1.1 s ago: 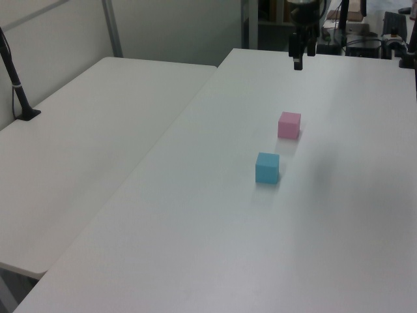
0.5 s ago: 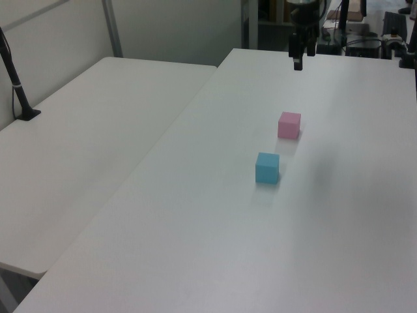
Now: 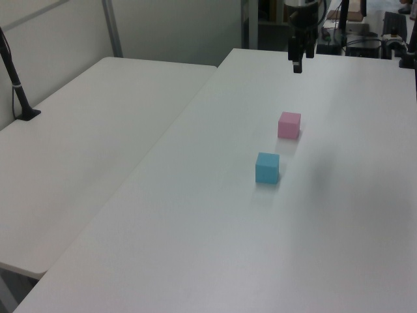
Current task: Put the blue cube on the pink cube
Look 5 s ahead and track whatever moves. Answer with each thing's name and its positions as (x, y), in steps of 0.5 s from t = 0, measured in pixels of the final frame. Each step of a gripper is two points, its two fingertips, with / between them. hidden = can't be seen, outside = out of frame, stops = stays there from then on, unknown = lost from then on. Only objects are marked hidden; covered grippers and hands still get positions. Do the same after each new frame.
blue cube: (267, 168) (267, 168) (267, 168) (267, 168) (267, 168) (267, 168) (267, 164) (274, 119) (285, 95) (292, 100) (291, 107)
gripper: (310, 59)/(299, 73) (310, 58)/(299, 72) (310, 59)/(299, 73) (299, 71)/(290, 86) (276, 115)/(270, 133) (272, 155)/(268, 175) (270, 164)/(266, 178) (277, 112)/(271, 124) (295, 83)/(289, 93) (297, 101)/(292, 110) (295, 106)/(290, 116)

